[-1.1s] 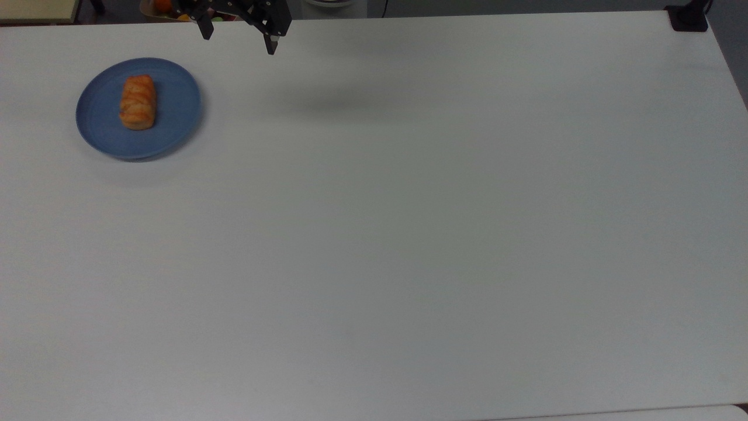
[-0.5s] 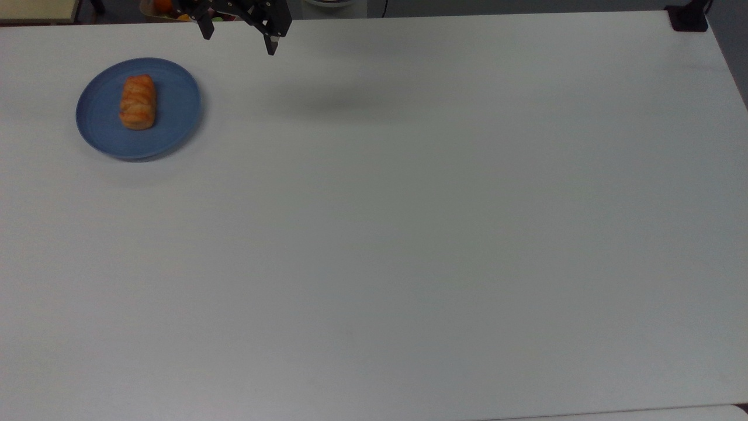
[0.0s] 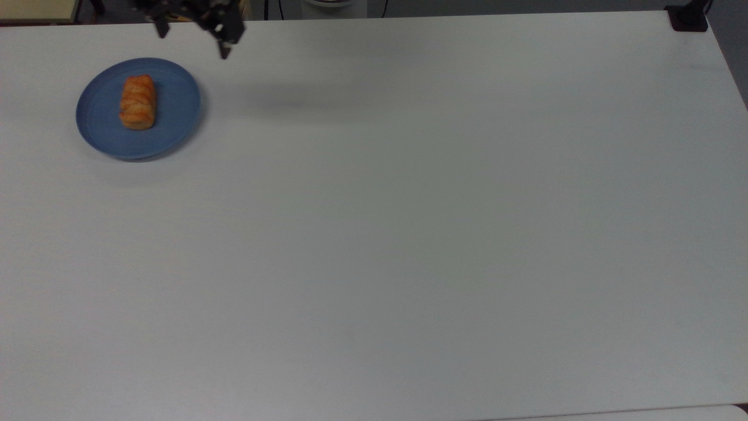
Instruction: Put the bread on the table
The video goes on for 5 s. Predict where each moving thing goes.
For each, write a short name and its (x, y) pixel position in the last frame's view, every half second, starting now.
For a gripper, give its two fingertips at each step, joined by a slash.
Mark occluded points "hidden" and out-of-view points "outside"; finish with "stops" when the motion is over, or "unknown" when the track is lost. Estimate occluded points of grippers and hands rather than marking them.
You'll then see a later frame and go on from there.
golden bread roll: (138, 102) (138, 102) (138, 102) (138, 102) (135, 95) (179, 73) (265, 41) (386, 16) (518, 39) (537, 87) (533, 96)
black two-finger gripper: (162, 37)/(223, 58) (99, 67)/(155, 82) (103, 93)/(155, 105) (122, 106)/(150, 113) (124, 100)/(143, 105) (169, 75)/(188, 80) (257, 41)/(275, 43) (382, 14)/(400, 13) (516, 43)/(535, 39) (532, 94)/(549, 89) (526, 103)/(547, 102)

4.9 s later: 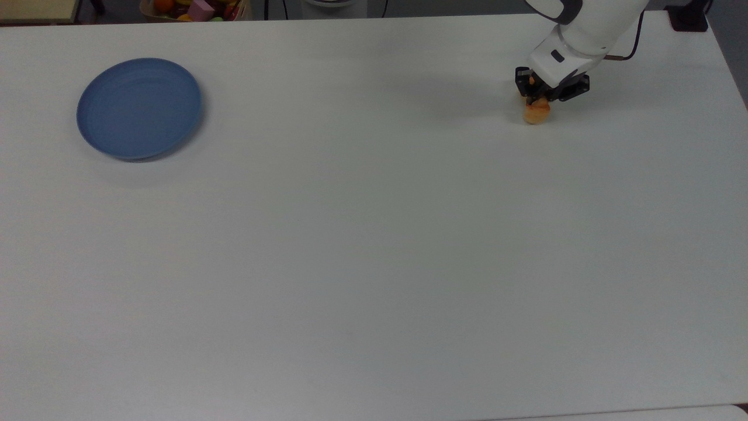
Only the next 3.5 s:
black two-finger gripper: (528, 104)/(546, 99) (521, 101)/(552, 110) (512, 102)/(559, 112) (510, 101)/(557, 112) (501, 95)/(549, 108) (469, 80)/(523, 92) (349, 60)/(412, 73) (223, 54)/(285, 71)

